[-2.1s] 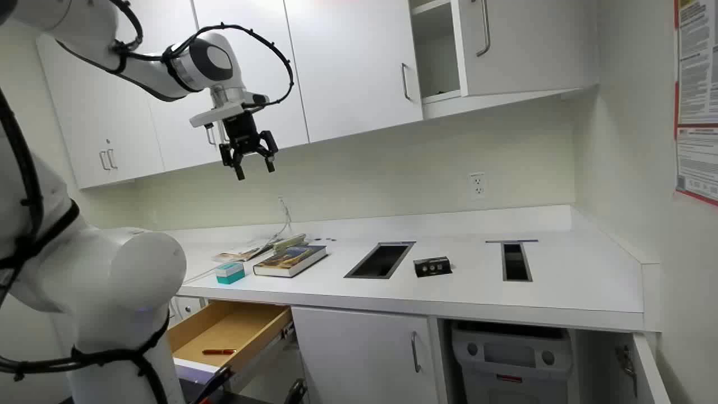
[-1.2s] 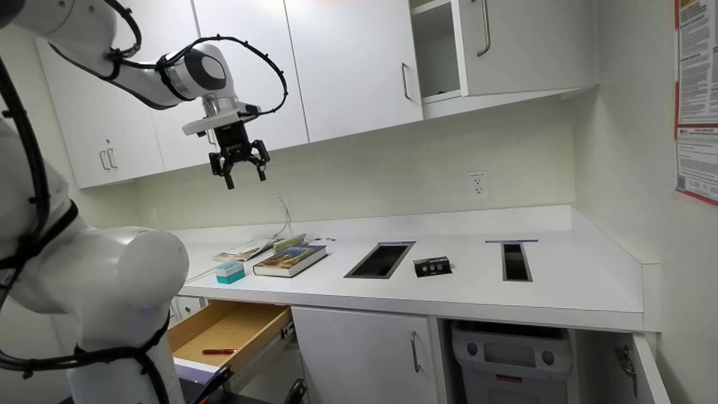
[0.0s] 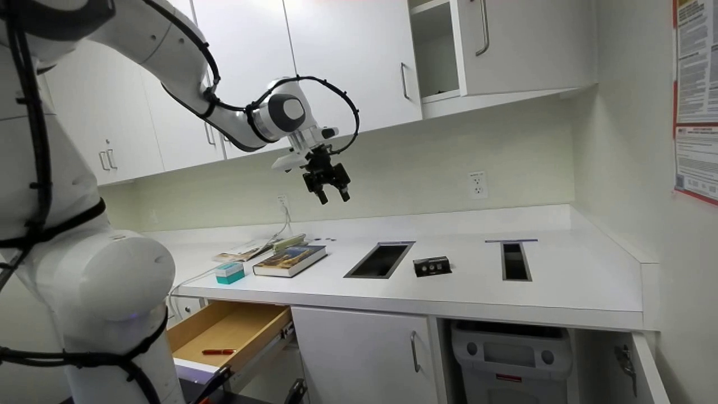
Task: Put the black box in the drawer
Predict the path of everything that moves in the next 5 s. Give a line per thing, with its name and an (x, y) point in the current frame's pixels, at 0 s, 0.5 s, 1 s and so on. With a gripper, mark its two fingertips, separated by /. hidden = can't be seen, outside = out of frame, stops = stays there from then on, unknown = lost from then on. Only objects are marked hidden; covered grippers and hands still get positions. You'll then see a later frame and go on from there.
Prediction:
black box: (432, 267) (432, 267) (432, 267) (432, 267) (432, 267) (432, 267) (432, 267) (432, 267) (432, 267) (432, 263) (421, 256)
gripper: (346, 200)/(325, 203) (351, 201)/(334, 200) (387, 217)/(378, 210) (418, 235)/(415, 224) (421, 241)/(422, 228) (426, 248)/(424, 236) (428, 258)/(425, 247) (428, 268)/(426, 256) (432, 270)/(430, 262) (433, 268)/(431, 262) (423, 258)/(420, 254)

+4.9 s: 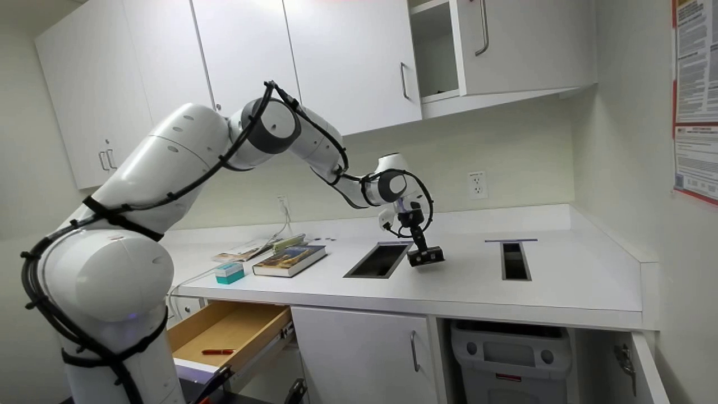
black box: (426, 257) (387, 252) (346, 246) (313, 245) (289, 252) (256, 263) (213, 284) (208, 289) (203, 306) (197, 327) (199, 337)
gripper: (426, 260)/(424, 255) (391, 255)/(387, 252) (351, 248)/(344, 246) (308, 246)/(299, 246) (311, 248)/(302, 248) (269, 260)/(258, 261) (215, 286)/(201, 287) (217, 287)/(203, 288) (208, 304)/(196, 304) (202, 326)/(190, 325) (203, 336)/(191, 335)

